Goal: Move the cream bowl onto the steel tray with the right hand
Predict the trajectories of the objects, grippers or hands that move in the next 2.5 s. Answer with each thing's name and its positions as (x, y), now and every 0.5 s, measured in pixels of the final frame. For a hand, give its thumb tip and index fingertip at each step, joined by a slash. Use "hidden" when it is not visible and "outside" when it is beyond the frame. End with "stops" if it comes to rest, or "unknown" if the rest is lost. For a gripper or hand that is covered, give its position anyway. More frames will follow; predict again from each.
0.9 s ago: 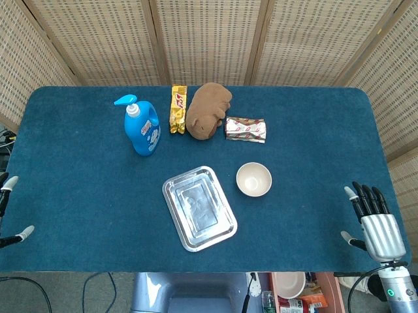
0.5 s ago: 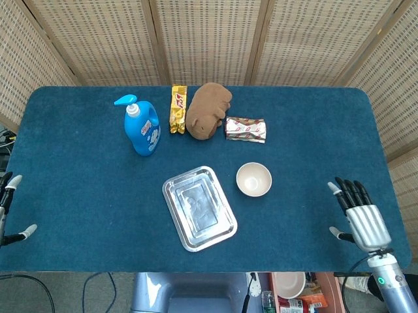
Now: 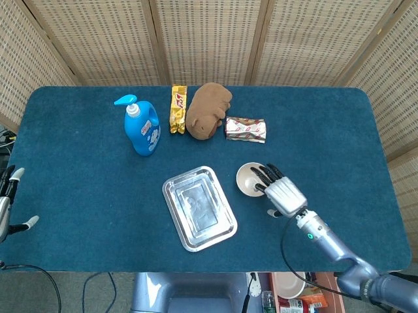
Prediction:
cream bowl: (254, 179) (253, 180) (232, 188) (209, 200) (194, 208) (194, 209)
right robot hand: (268, 212)/(256, 186) (256, 198)/(249, 183) (239, 206)/(230, 193) (218, 216)/(208, 205) (207, 222)/(193, 207) (210, 220)/(192, 198)

